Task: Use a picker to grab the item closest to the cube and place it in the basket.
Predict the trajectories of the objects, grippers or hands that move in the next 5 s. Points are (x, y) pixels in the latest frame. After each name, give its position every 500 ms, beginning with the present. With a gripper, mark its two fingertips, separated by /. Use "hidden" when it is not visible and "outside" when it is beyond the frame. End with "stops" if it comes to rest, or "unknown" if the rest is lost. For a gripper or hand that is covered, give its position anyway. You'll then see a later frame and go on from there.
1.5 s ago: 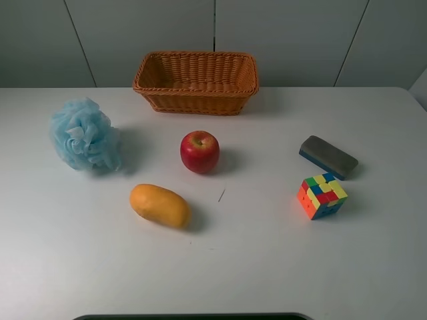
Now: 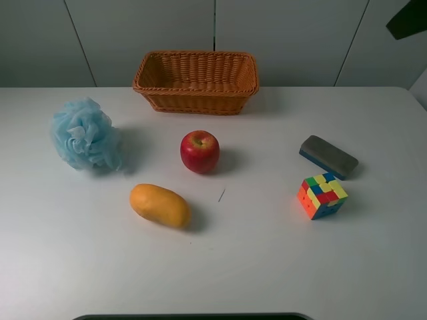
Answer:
gray and blue board eraser: (329, 157) (329, 157) (329, 157) (329, 157) (329, 157) (329, 158) (334, 126) (333, 67) (258, 12) (214, 51) (206, 70)
black robot gripper: (390, 33)/(393, 31) (335, 95)/(338, 93) (311, 134)/(314, 132) (306, 154)/(317, 144) (302, 163)/(319, 146) (305, 160)/(318, 146) (312, 122)/(321, 113) (320, 68)/(328, 59) outside (190, 54)/(198, 48) (188, 63)/(197, 58)

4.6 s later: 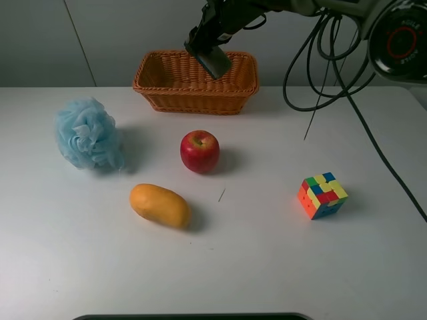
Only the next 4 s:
gray and blue board eraser: (209, 58) (205, 73) (200, 85) stops
black robot gripper: (190, 54)/(198, 48) (187, 64)/(198, 60) (186, 61)/(202, 61) (189, 52)/(207, 50) outside outside outside outside outside

